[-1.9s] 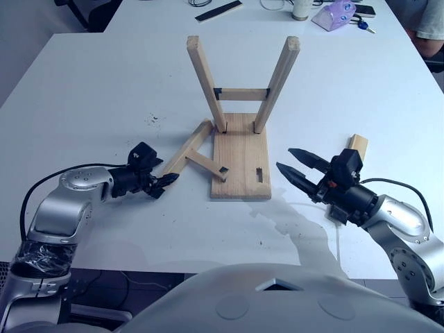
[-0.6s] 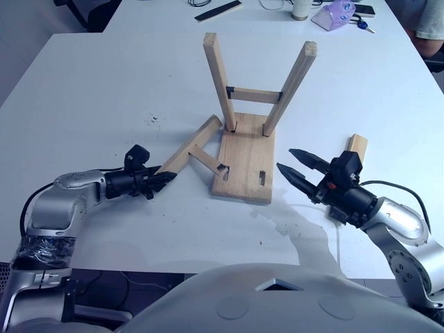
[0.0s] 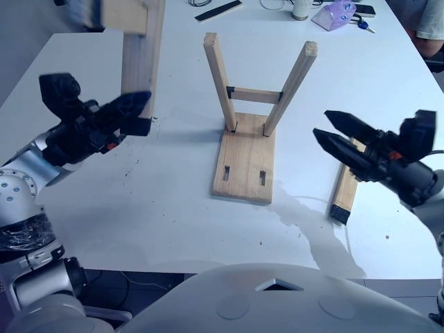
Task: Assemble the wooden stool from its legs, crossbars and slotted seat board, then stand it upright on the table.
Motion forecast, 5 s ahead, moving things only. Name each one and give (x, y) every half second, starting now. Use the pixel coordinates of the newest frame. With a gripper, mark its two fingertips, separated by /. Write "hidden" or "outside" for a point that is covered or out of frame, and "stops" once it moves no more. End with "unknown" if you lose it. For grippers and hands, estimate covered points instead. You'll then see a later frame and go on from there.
wooden leg with attached crossbar: (135, 42) (230, 44) (288, 48) (288, 56) (295, 60) (308, 61) (305, 52) (300, 40) (299, 44) (319, 107) (310, 128)
left gripper: (151, 93)/(141, 94) (219, 129)/(208, 123) (260, 156)/(248, 142) (262, 170)/(247, 147) (248, 161)/(235, 143) (224, 138)/(216, 134) (234, 115)/(225, 115) (252, 93)/(242, 94) (259, 86)/(247, 85) (222, 139)/(208, 127) (218, 157)/(205, 141)
right gripper: (313, 130)/(324, 112) (351, 76)/(335, 63) (365, 49)/(333, 31) (340, 66)/(311, 24) (321, 64)/(301, 20) (307, 50)/(300, 20) (293, 38)/(298, 15) (280, 27)/(295, 9) (271, 36)/(292, 21) (277, 125)/(289, 100) (278, 149)/(286, 126)

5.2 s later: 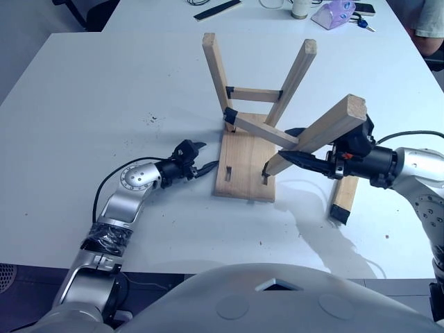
wooden stool seat with two legs: (250, 129) (253, 129) (255, 129) (256, 131) (259, 138) (257, 138) (258, 136) (255, 131) stops
wooden leg with attached crossbar: (304, 132) (300, 155) (305, 145) (298, 157) (296, 165) (296, 166) (301, 163) (307, 152) stops
left gripper: (219, 162)/(207, 144) (223, 169)/(212, 150) (224, 170)/(214, 151) (225, 171)/(215, 152) (225, 173)/(216, 153) (225, 173)/(216, 154) (227, 175)/(216, 156) (224, 178)/(212, 161) (221, 182)/(207, 166) (221, 182)/(207, 166) (216, 175)/(201, 160)
right gripper: (278, 152)/(284, 131) (275, 173)/(279, 151) (283, 164)/(287, 142) (275, 174)/(278, 152) (276, 184)/(277, 163) (275, 188)/(277, 165) (288, 193)/(299, 168) (318, 191)/(341, 168) (332, 185)/(361, 185) (331, 193)/(359, 194) (339, 191)/(363, 193)

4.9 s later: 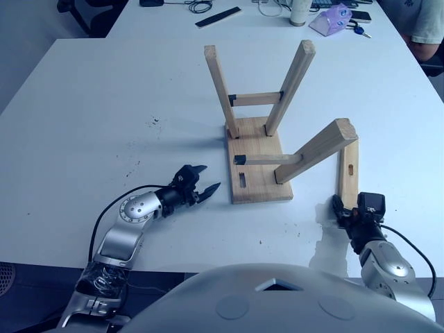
slotted wooden leg: (348, 179) (368, 163) (385, 66) (319, 59) (258, 104) (250, 116) (246, 114) (182, 56) (174, 114) (186, 140) (197, 149)
left gripper: (221, 182)/(207, 166) (194, 145)/(173, 136) (225, 78)/(210, 60) (264, 101)/(250, 60) (287, 147)/(277, 92) (285, 149)/(270, 111) (278, 139)/(262, 111) (179, 50)/(171, 29) (186, 122)/(181, 102) (202, 153)/(197, 133) (212, 163)/(207, 143)
right gripper: (335, 194)/(359, 194) (357, 180)/(379, 186) (373, 100)/(398, 94) (343, 137)/(358, 109) (311, 187)/(320, 150) (308, 191)/(316, 155) (308, 194)/(316, 152) outside (387, 123)/(397, 104) (376, 129)/(386, 110) (362, 137)/(373, 117)

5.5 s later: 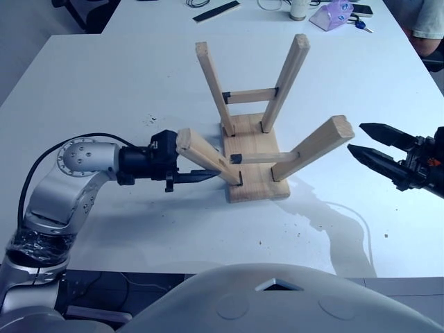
wooden stool seat with two legs: (252, 129) (247, 122) (241, 114) (241, 109) (241, 107) (239, 102) (237, 101) (234, 97) (234, 96) (228, 96) (228, 102)
wooden leg with attached crossbar: (304, 149) (295, 136) (287, 123) (285, 114) (287, 112) (284, 103) (284, 101) (275, 102) (276, 100) (271, 100) (278, 105)
slotted wooden leg: (209, 157) (211, 146) (212, 135) (217, 128) (219, 125) (222, 119) (219, 119) (211, 115) (214, 112) (206, 111) (215, 122)
left gripper: (221, 172)/(217, 152) (222, 161)/(217, 142) (222, 151)/(217, 132) (227, 143)/(221, 126) (229, 140)/(223, 123) (232, 137)/(226, 120) (228, 139)/(222, 121) (221, 137)/(216, 119) (223, 135)/(217, 117) (217, 134)/(211, 116) (224, 154)/(219, 133)
right gripper: (348, 145)/(359, 125) (325, 148)/(336, 125) (302, 152)/(313, 125) (273, 39)/(295, 15) (228, 101)/(245, 89) (221, 83)/(241, 68) (427, 31)/(436, 10) (281, 61)/(305, 49) (373, 83)/(402, 78) (286, 69)/(306, 65) (283, 109)/(300, 100)

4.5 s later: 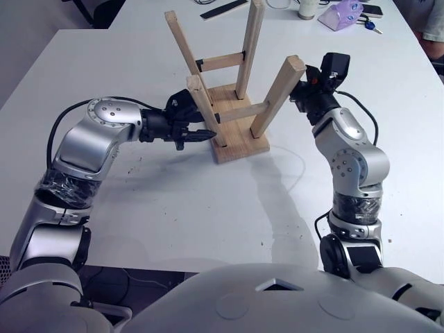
wooden stool seat with two legs: (228, 96) (228, 102) (228, 109) (228, 115) (230, 112) (226, 112) (211, 124) (218, 137) (226, 150) (229, 157) (231, 152)
wooden leg with attached crossbar: (271, 100) (278, 105) (285, 111) (293, 117) (300, 105) (296, 104) (285, 93) (288, 101) (290, 109) (291, 112) (291, 124)
slotted wooden leg: (206, 111) (215, 122) (224, 134) (232, 145) (251, 140) (247, 140) (266, 143) (281, 154) (297, 164) (309, 152) (314, 122)
left gripper: (217, 134)/(211, 116) (224, 154)/(219, 133) (230, 175)/(227, 150) (237, 196)/(235, 166) (214, 178)/(208, 157) (198, 99)/(185, 85) (190, 133)/(180, 117) (191, 155)/(182, 137) (193, 177)/(183, 158) (189, 188)/(180, 167) (179, 177)/(169, 153)
right gripper: (286, 69)/(306, 65) (283, 109)/(300, 100) (281, 148)/(294, 136) (278, 188)/(289, 172) (300, 159)/(314, 145) (282, 158)/(296, 145) (279, 147)/(291, 133) (285, 163)/(299, 149) (292, 179)/(306, 165) (300, 192)/(313, 177) (308, 200)/(320, 180)

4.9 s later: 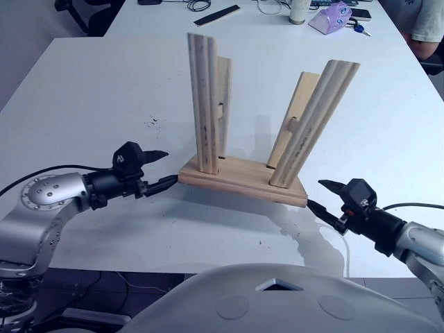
wooden stool seat with two legs: (230, 151) (236, 154) (232, 162) (229, 170) (223, 178) (213, 171) (220, 173) (221, 173) (218, 172) stops
wooden leg with attached crossbar: (293, 121) (282, 135) (278, 146) (273, 157) (266, 167) stops
slotted wooden leg: (314, 123) (314, 118) (303, 125) (292, 132) (281, 140) (281, 125) (283, 131) (282, 135) stops
left gripper: (179, 177)/(169, 153) (180, 177)/(171, 150) (184, 187)/(177, 160) (188, 197)/(184, 170) (193, 204)/(191, 178) (189, 191)/(184, 163) (197, 186)/(192, 164) (196, 192)/(191, 171) (191, 199)/(187, 179) (186, 206)/(182, 187) (184, 204)/(181, 186)
right gripper: (306, 200)/(318, 181) (316, 198)/(329, 177) (309, 203)/(323, 182) (303, 208)/(317, 188) (297, 214)/(310, 193) (296, 216)/(310, 194) (296, 215)/(309, 193) (294, 213)/(305, 193) (292, 212)/(300, 193) (290, 210)/(296, 193) (290, 211)/(297, 194)

